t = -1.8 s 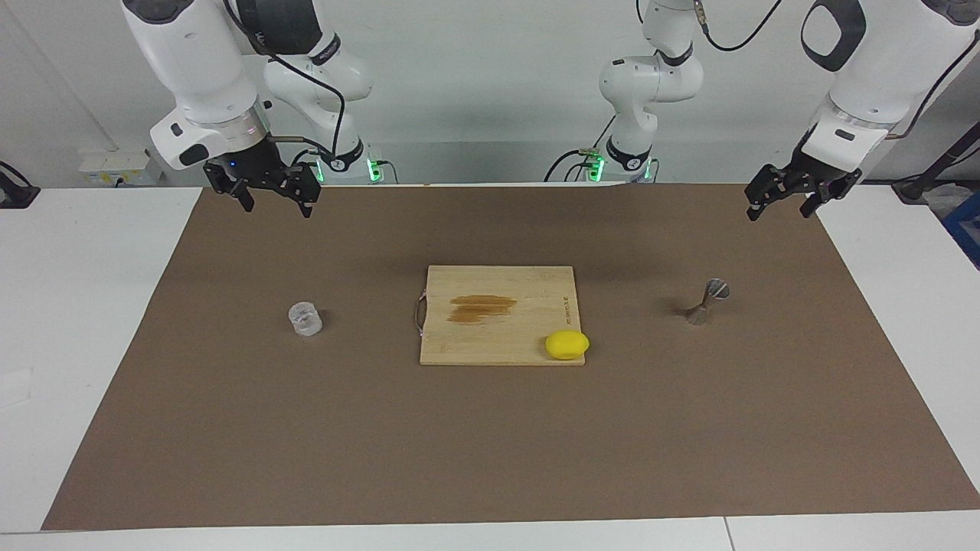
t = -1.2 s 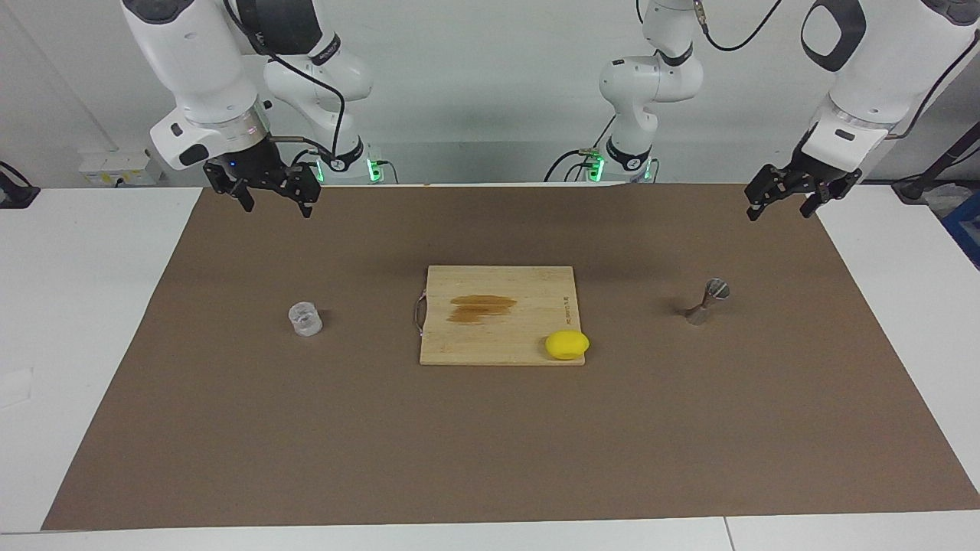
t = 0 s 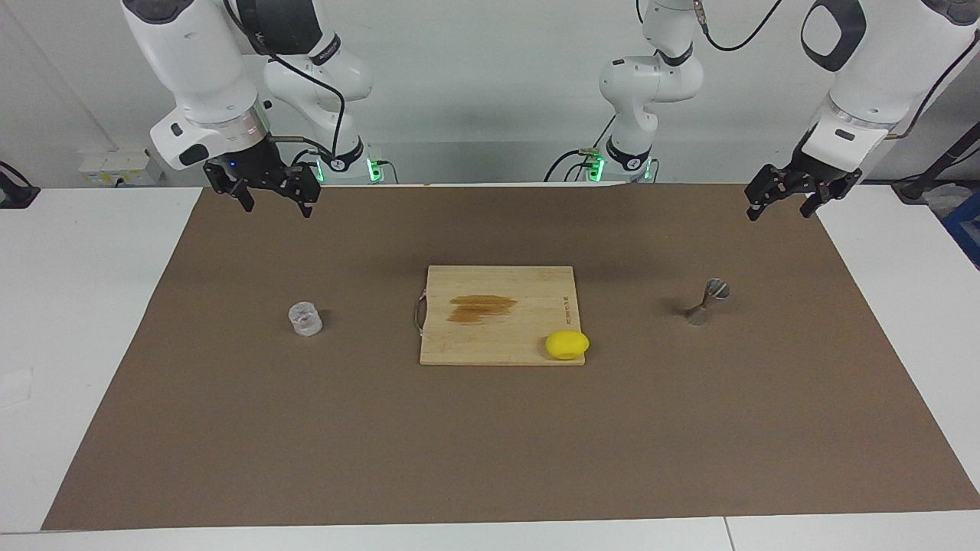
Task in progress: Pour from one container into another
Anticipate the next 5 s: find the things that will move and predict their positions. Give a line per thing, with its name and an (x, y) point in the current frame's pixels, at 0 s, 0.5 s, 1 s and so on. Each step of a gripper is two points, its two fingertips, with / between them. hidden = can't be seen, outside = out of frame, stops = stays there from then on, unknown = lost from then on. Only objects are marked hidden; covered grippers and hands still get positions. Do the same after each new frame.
robot's left gripper: (755, 216)/(804, 213) (755, 216)/(804, 213) (758, 222)/(807, 219) (749, 250)/(796, 247) (742, 254)/(790, 251) (733, 253)/(781, 251) (711, 245)/(759, 245) (708, 250)/(754, 250) (719, 250)/(759, 262) (736, 253)/(773, 277) (730, 265)/(758, 302)

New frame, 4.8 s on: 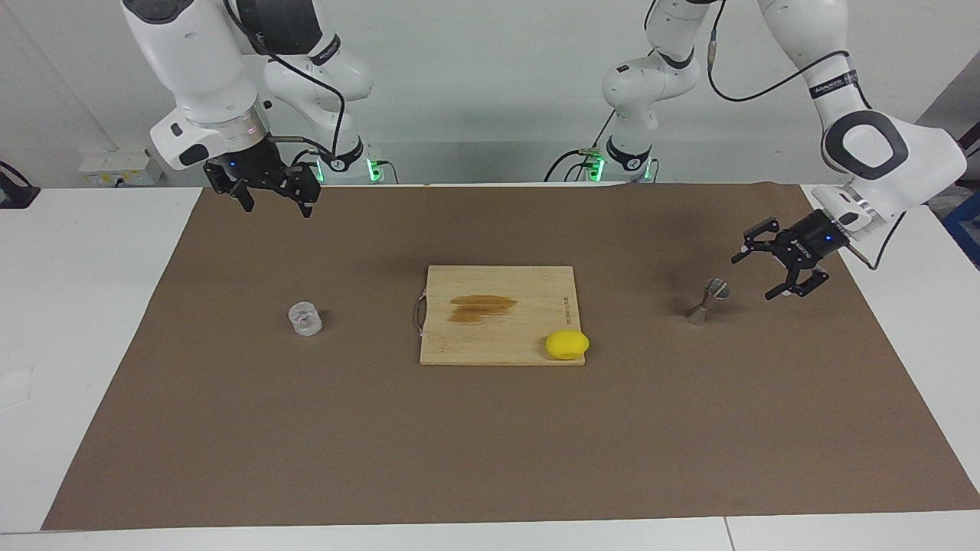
robot's left gripper: (736, 263)/(767, 296) (729, 267)/(752, 306) (711, 270)/(731, 307) (703, 264)/(721, 300) (704, 263)/(721, 299) (706, 268)/(726, 304) (706, 270)/(727, 306) (707, 273)/(726, 306) (708, 278)/(724, 304) stops

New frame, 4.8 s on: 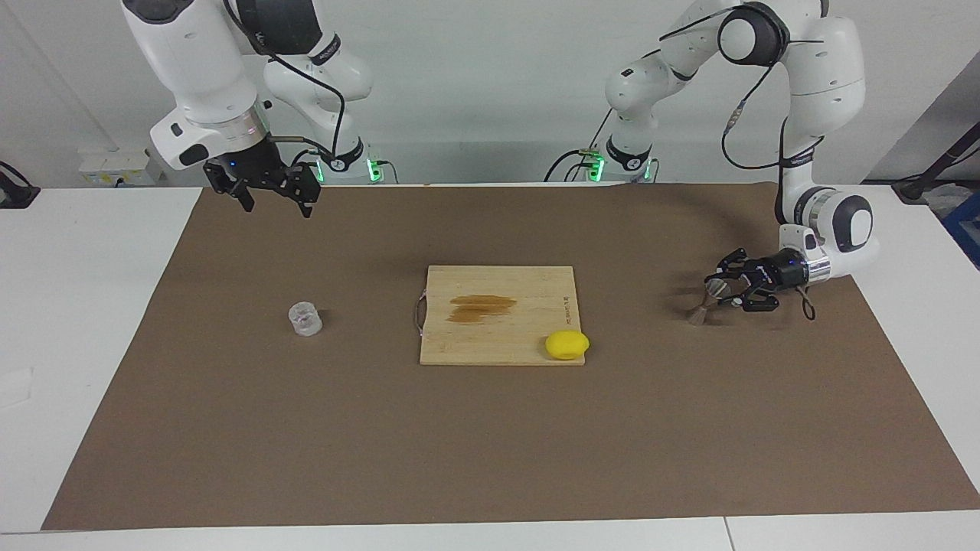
metal jigger: (707, 302) (693, 305) (667, 304) (628, 298) (590, 294) (543, 289) (494, 285) (474, 289) (472, 293) stops
robot's left gripper: (709, 282)/(721, 302) (706, 283)/(717, 302) (673, 284)/(682, 305) (631, 277)/(636, 299) (595, 271)/(597, 294) (549, 271)/(551, 295) (490, 264)/(491, 287) (472, 267)/(475, 289) (469, 272)/(472, 293) stops

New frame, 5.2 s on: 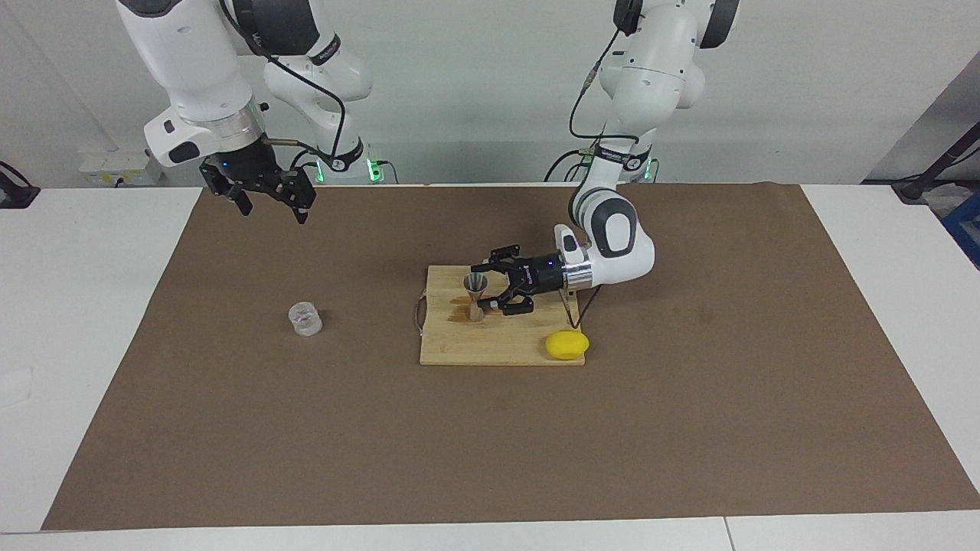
small clear glass: (305, 318) (305, 318) (305, 318) (305, 318) (305, 318) (305, 318) (305, 318) (305, 318) (317, 311) (375, 302) (418, 291)
robot's left gripper: (472, 274)/(478, 303) (486, 275)/(496, 313) (528, 273)/(539, 311) (584, 266)/(593, 302) (653, 257)/(659, 291) (722, 241)/(726, 274) (763, 205)/(770, 239) (759, 184)/(774, 222) (734, 187)/(767, 226) (738, 192)/(785, 221) (761, 195)/(812, 212)
robot's right gripper: (250, 211)/(302, 219) (248, 215)/(282, 237) (258, 232)/(268, 266) (267, 267)/(269, 304) (280, 287)/(281, 323) (288, 297)/(288, 333) (299, 304)/(299, 337) (307, 308)/(307, 334) (318, 305)/(318, 325) (376, 295)/(376, 317) (415, 288)/(416, 310)

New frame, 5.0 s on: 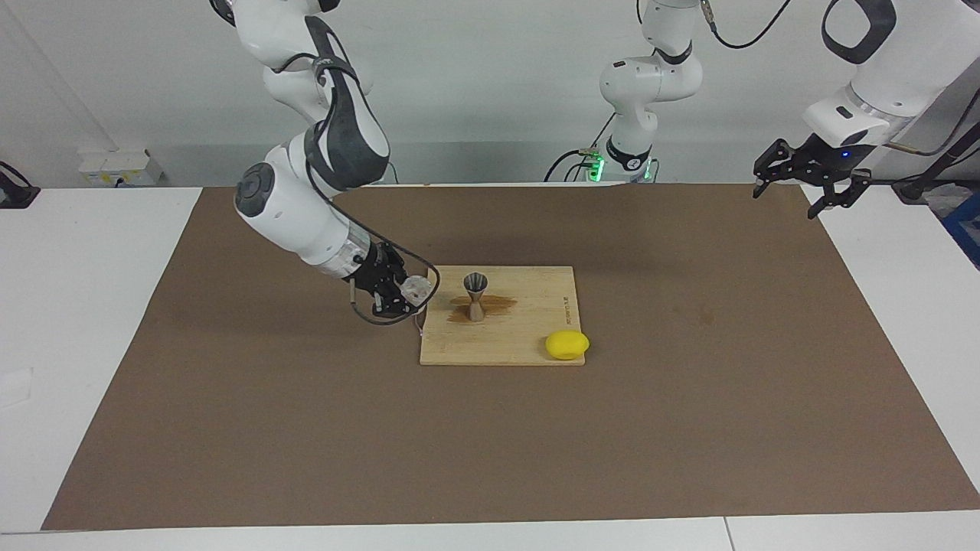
small clear glass: (416, 291) (447, 288) (451, 288) (452, 286) (453, 284) (451, 283) (453, 282) (448, 284) (401, 299) (344, 310) (309, 315)
robot's left gripper: (760, 195)/(811, 213) (770, 202)/(819, 205) (763, 202)/(810, 201) (766, 203)/(813, 201) stops
robot's right gripper: (414, 288)/(415, 310) (442, 284)/(446, 304) (446, 282)/(453, 301) (445, 282)/(453, 300) (447, 280)/(456, 297) (444, 279)/(453, 297) (447, 277)/(453, 296) (445, 278)/(448, 299) (401, 293)/(401, 315) (344, 305)/(341, 325) (310, 312)/(308, 331)

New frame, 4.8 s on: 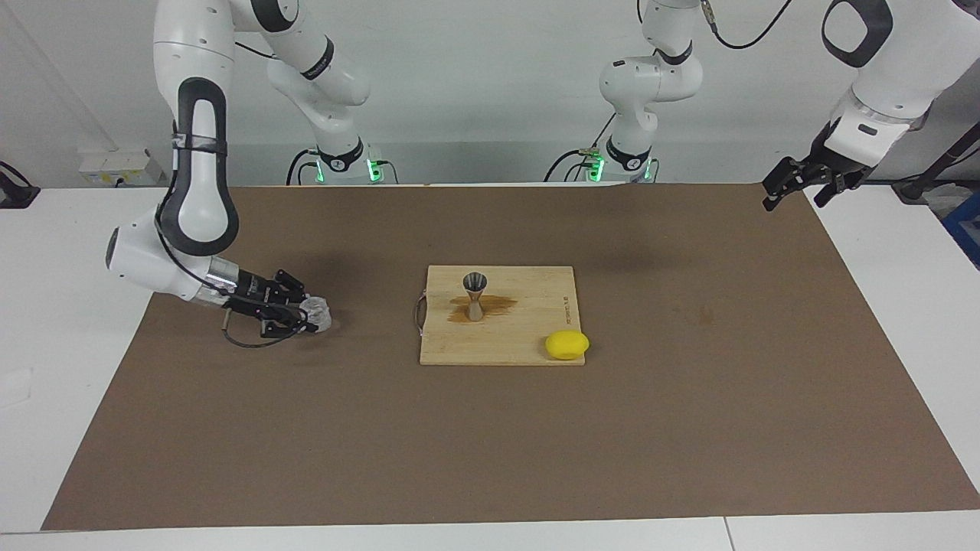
robot's left gripper: (771, 206)/(818, 202) (765, 206)/(812, 203) (730, 207)/(780, 205) (732, 202)/(782, 200) (722, 199)/(773, 199) (716, 213)/(768, 214) (726, 212)/(777, 211) (738, 204)/(787, 202) stops
robot's right gripper: (319, 308)/(317, 328) (305, 312)/(303, 331) (290, 303)/(282, 338) (271, 293)/(266, 325) (301, 275)/(325, 296) (305, 276)/(344, 289) (267, 240)/(314, 252) (250, 207)/(301, 218) (256, 198)/(307, 208) stops

